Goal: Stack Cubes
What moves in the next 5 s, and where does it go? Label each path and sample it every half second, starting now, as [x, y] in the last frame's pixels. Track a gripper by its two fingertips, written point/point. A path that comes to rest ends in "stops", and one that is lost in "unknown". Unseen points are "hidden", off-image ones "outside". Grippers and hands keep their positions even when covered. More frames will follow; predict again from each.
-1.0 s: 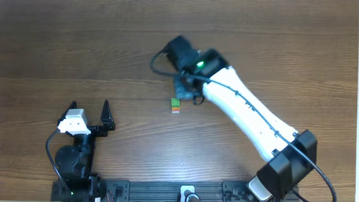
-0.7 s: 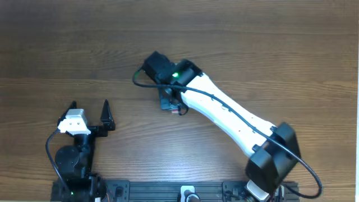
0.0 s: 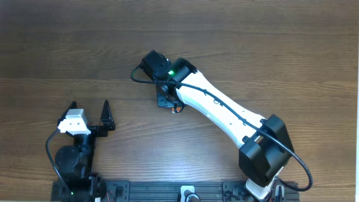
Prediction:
robot's right gripper: [174, 100]/[178, 100] [174, 99]/[179, 99] [174, 99]/[179, 99] [174, 99]/[179, 99] [170, 100]/[184, 98] [175, 81]/[202, 81] [232, 60]/[259, 63] [267, 66]/[298, 72] [245, 93]/[277, 89] [238, 103]/[268, 99] [239, 105]/[269, 100]

